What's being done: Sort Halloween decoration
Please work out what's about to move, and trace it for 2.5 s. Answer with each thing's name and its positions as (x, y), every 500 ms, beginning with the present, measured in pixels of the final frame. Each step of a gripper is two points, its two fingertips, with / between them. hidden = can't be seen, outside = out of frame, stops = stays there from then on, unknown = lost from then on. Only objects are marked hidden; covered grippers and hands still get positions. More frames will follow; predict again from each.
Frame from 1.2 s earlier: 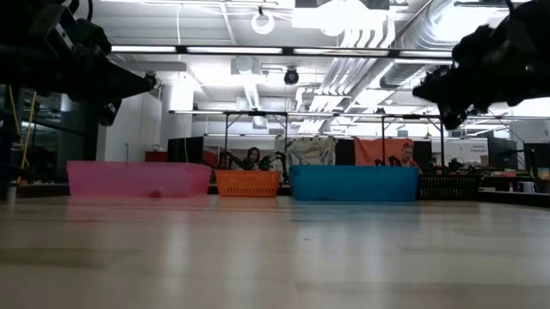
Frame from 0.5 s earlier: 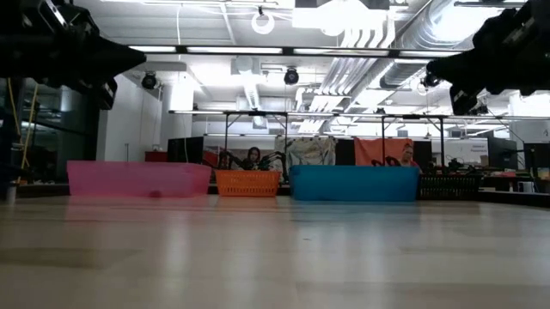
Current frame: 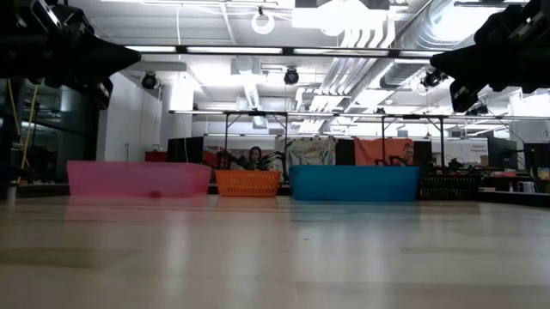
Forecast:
robot's right gripper: (431, 64)/(431, 64) (430, 77)/(430, 77) stops

